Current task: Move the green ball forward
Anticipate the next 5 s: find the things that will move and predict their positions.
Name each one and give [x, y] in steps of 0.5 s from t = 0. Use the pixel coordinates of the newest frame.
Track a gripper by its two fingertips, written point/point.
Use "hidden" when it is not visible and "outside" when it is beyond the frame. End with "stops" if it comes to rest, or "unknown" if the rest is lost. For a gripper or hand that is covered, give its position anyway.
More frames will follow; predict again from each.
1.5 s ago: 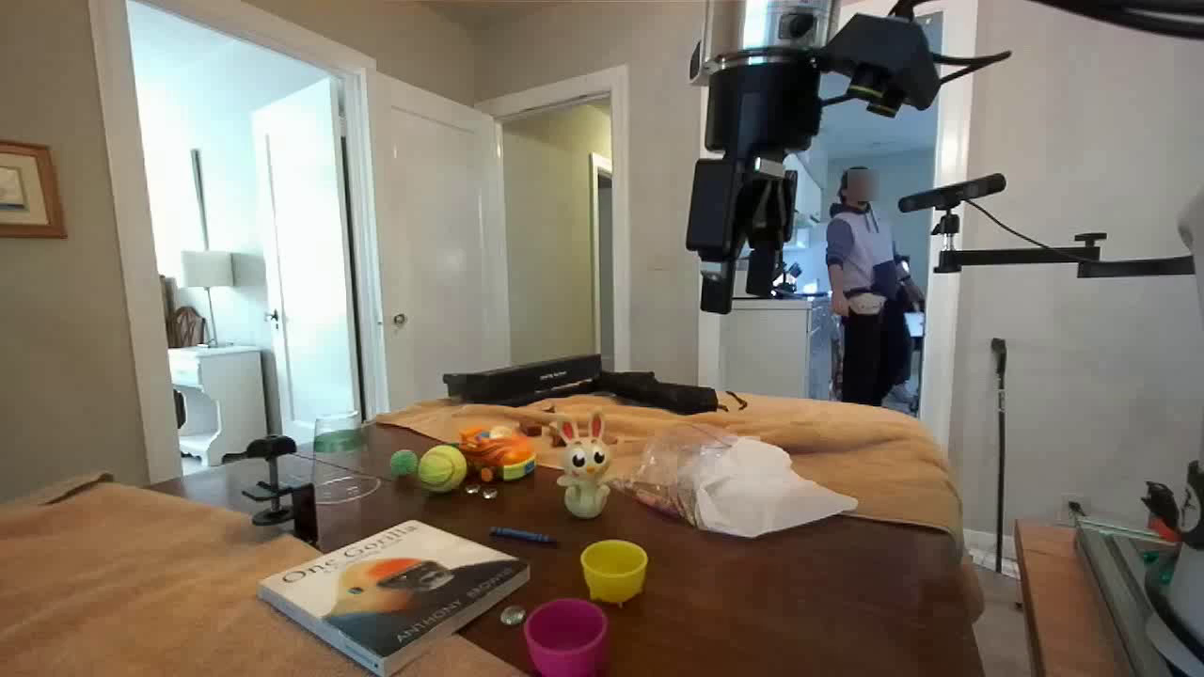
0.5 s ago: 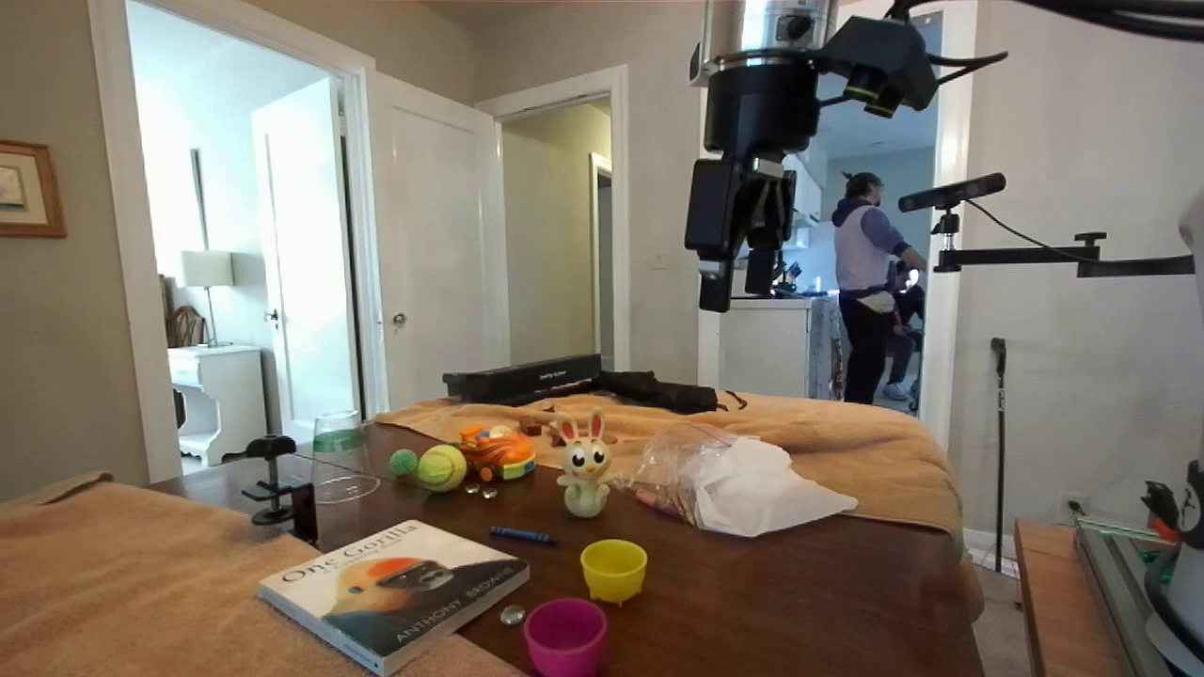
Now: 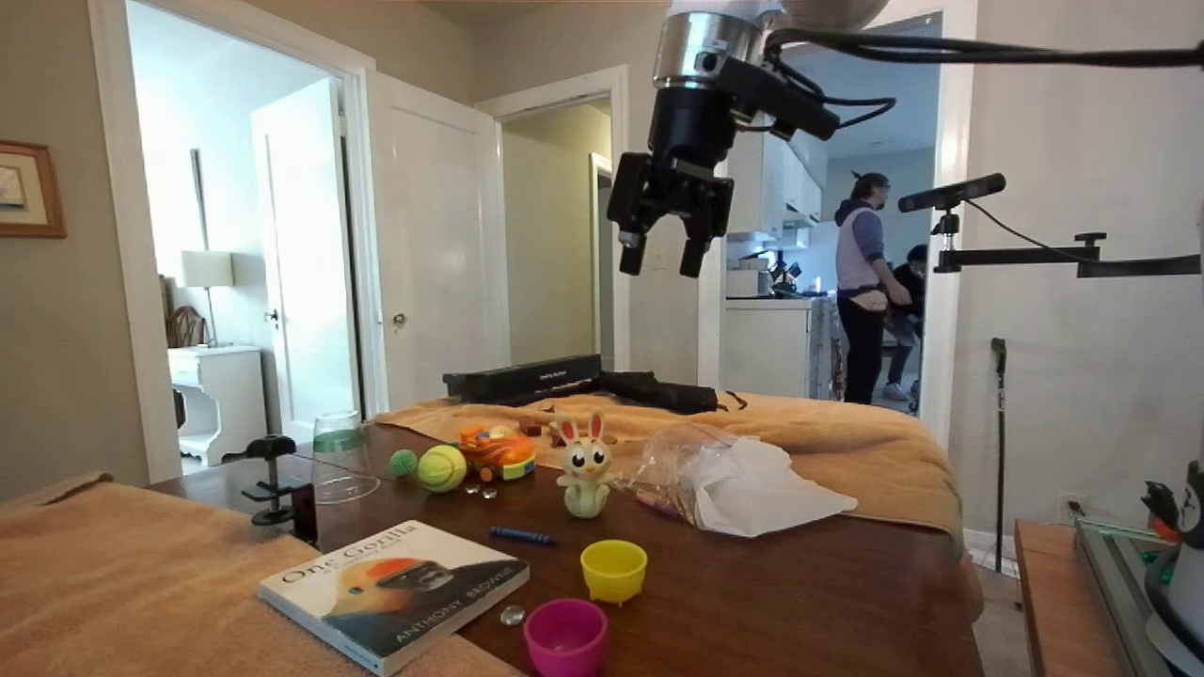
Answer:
gripper: [685, 276]/[630, 273] [648, 281]/[590, 276] [632, 277]/[575, 269] [575, 295]/[519, 284] [536, 315]/[476, 307] [530, 318]/[470, 314] [530, 337]/[475, 334] [512, 372]/[462, 374] [485, 383]/[436, 385] [475, 385]/[424, 387] [475, 394]/[427, 398]

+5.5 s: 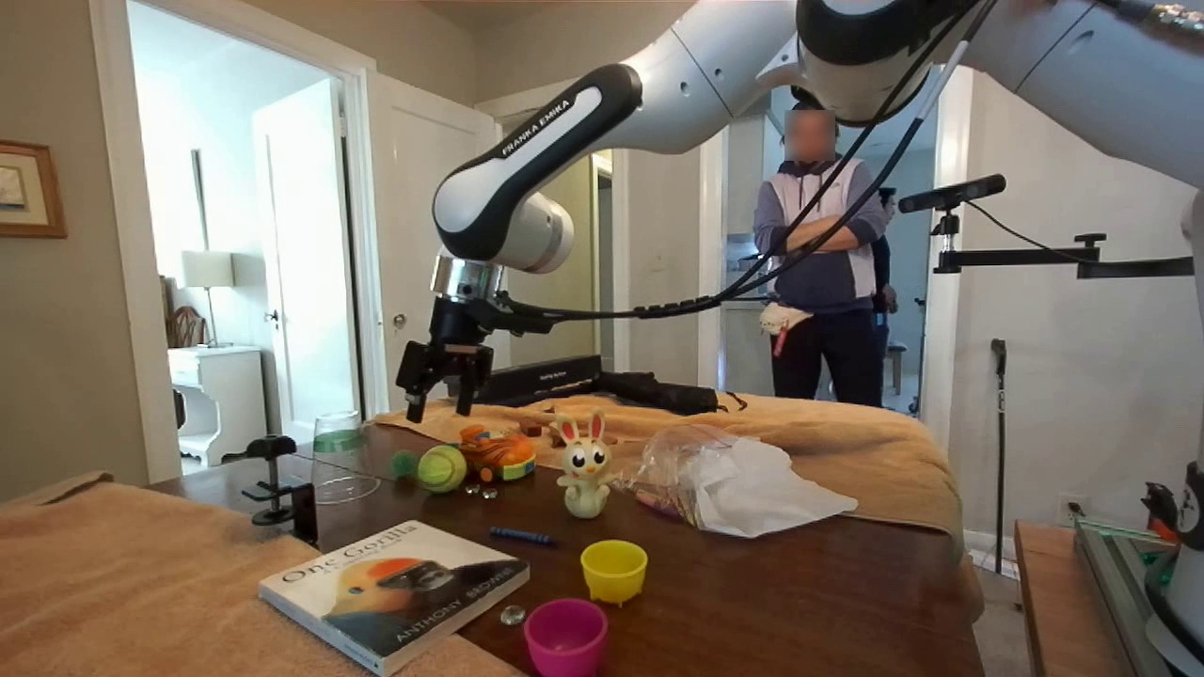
green tennis ball: [442, 468] [442, 468] [442, 468] [439, 470] [438, 470] [440, 468] [442, 464] [437, 463] [433, 463] [491, 454] [538, 455]
gripper: [462, 414]/[417, 421] [455, 433]/[412, 443] [451, 443]/[409, 455] [447, 453]/[421, 461] [445, 453]/[423, 461] [446, 456]/[424, 466] [447, 444]/[426, 454] [442, 442]/[421, 452] [434, 442]/[410, 452] [490, 432]/[467, 442] [539, 437]/[519, 448]

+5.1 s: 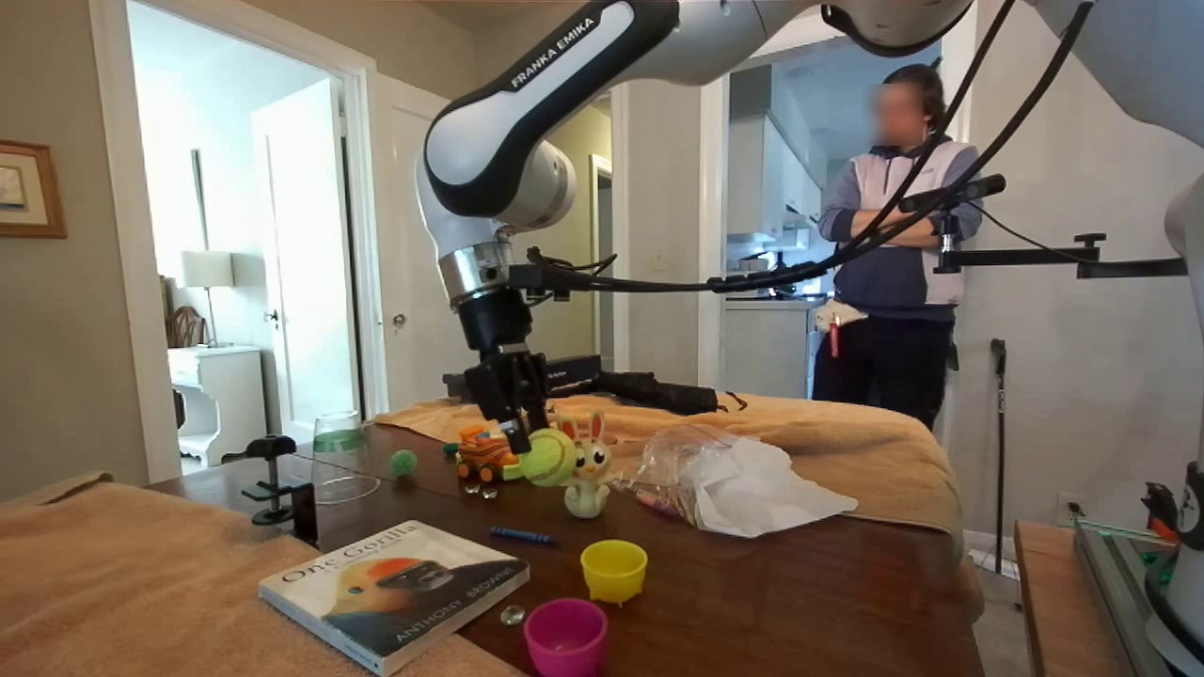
green tennis ball: [547, 457] [560, 463] [559, 463] [562, 463] [565, 463] [566, 472] [567, 485] [553, 485] [522, 480] [506, 472] [506, 472]
gripper: [544, 439]/[525, 451] [556, 444]/[538, 457] [554, 445]/[536, 458] [557, 444]/[539, 456] [562, 444]/[544, 456] [560, 453]/[542, 466] [561, 470]/[544, 485] [553, 458]/[535, 474] [477, 400]/[430, 414] [416, 365]/[361, 370] [432, 371]/[376, 377]

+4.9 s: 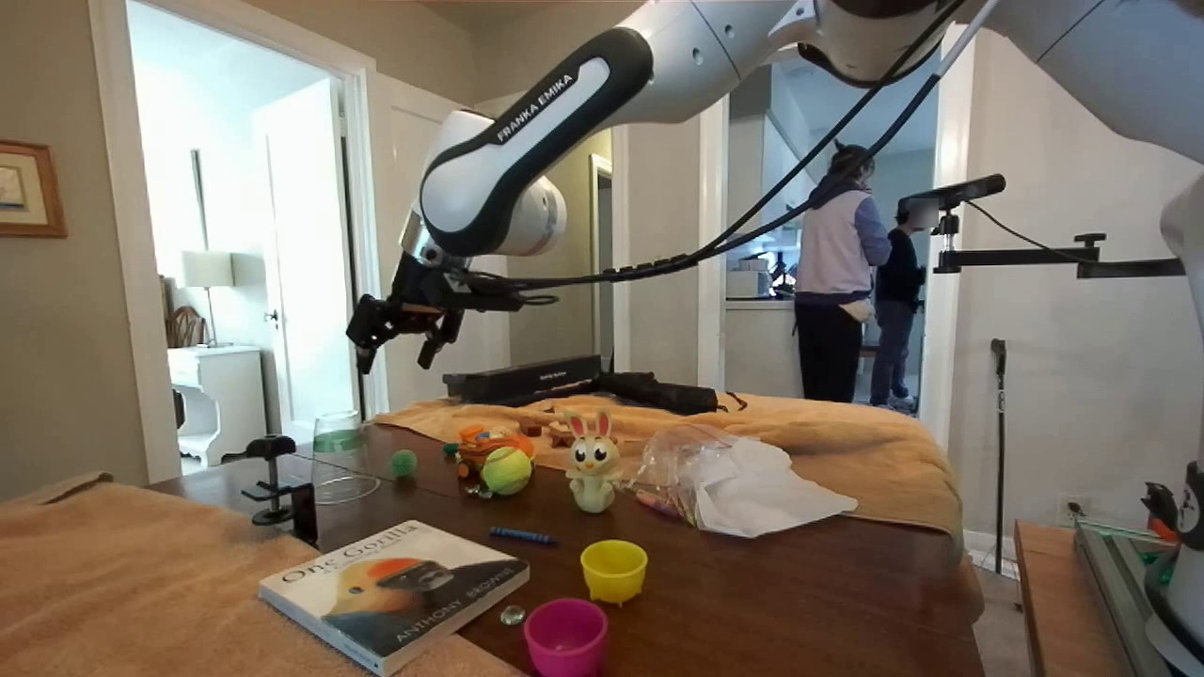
green tennis ball: [506, 472] [506, 472] [506, 472] [506, 472] [506, 472] [504, 473] [501, 473] [499, 474] [499, 474] [495, 474] [457, 457]
gripper: [421, 365]/[365, 370] [467, 381]/[411, 392] [513, 407]/[462, 424] [528, 427]/[480, 446] [529, 441]/[481, 462] [525, 447]/[481, 468] [502, 458]/[475, 471] [506, 454]/[468, 471] [512, 453]/[469, 474] [512, 463]/[482, 479] [477, 449]/[442, 460]

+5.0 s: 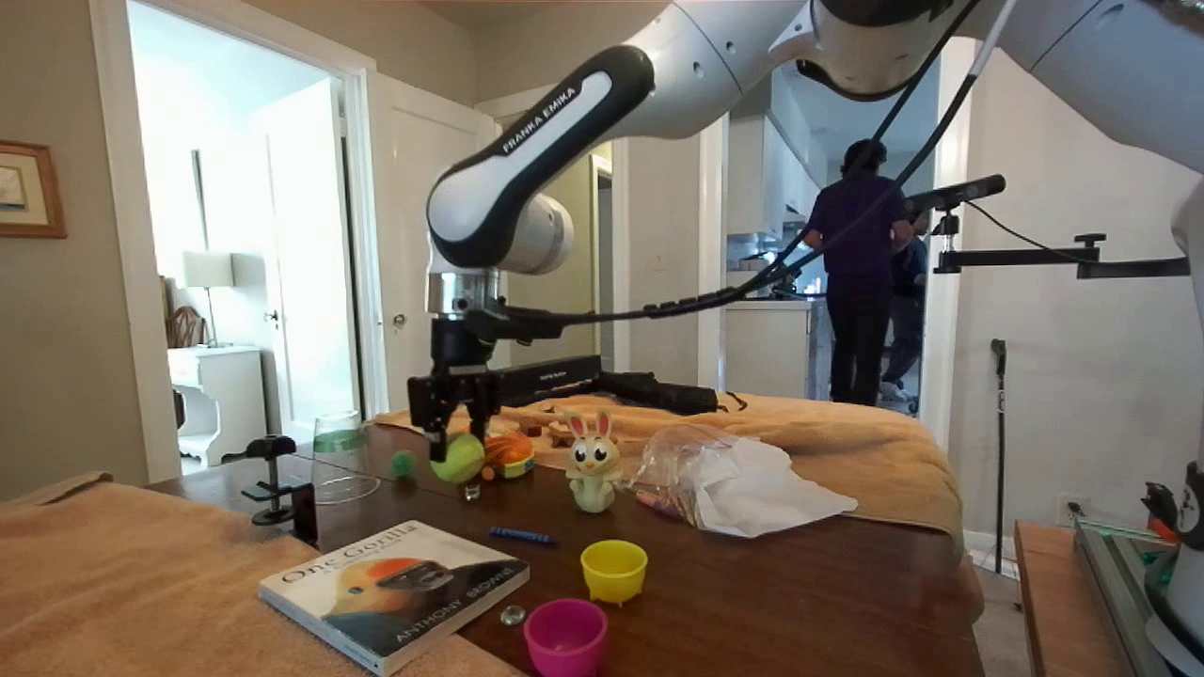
green tennis ball: [457, 457] [420, 374] [460, 389] [505, 410] [547, 428] [571, 422] [583, 423] [574, 469] [559, 531] [556, 568] [557, 571]
gripper: [477, 449]/[442, 460] [441, 374]/[395, 367] [507, 387]/[463, 384] [541, 424]/[497, 426] [569, 427]/[529, 430] [591, 418]/[556, 423] [600, 418]/[571, 427] [592, 422]/[567, 437] [590, 348]/[562, 380] [578, 317]/[557, 360] [552, 331]/[509, 366]

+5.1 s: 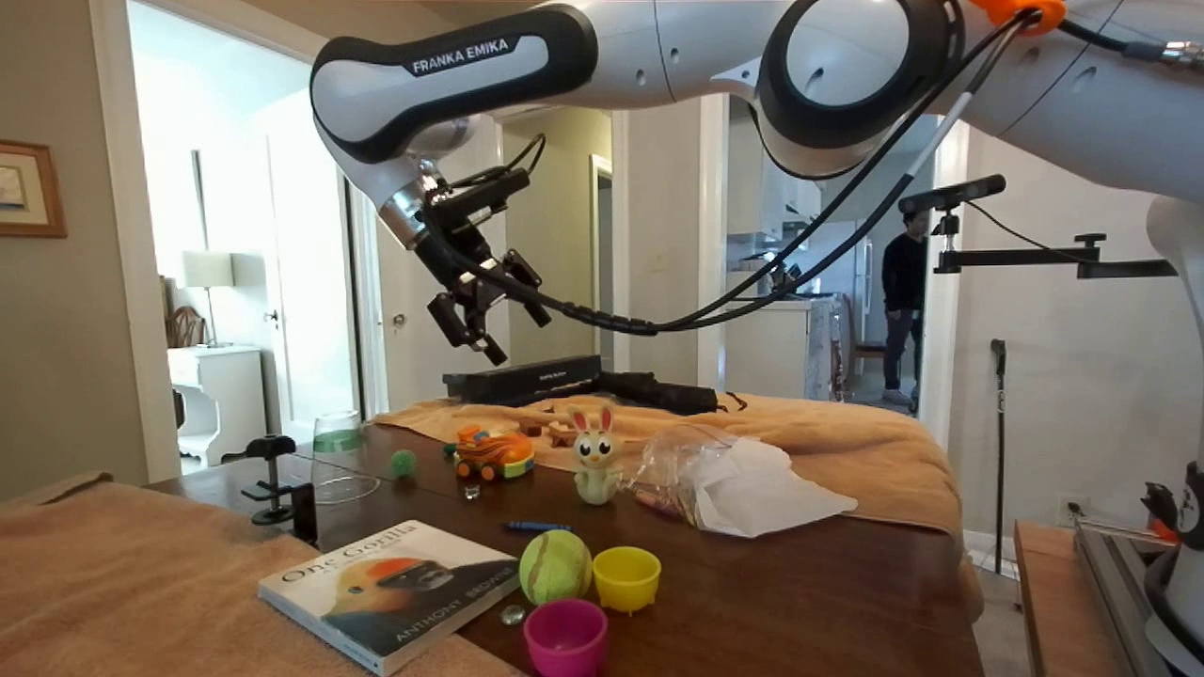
gripper: [546, 324]/[505, 360] [534, 325]/[494, 363] [493, 327]/[447, 362] [458, 348]/[400, 372] [480, 342]/[424, 361] [463, 357]/[403, 377] [432, 377]/[368, 393] [443, 386]/[377, 396] [498, 358]/[441, 372] [523, 370]/[473, 392] [514, 370]/[462, 392]

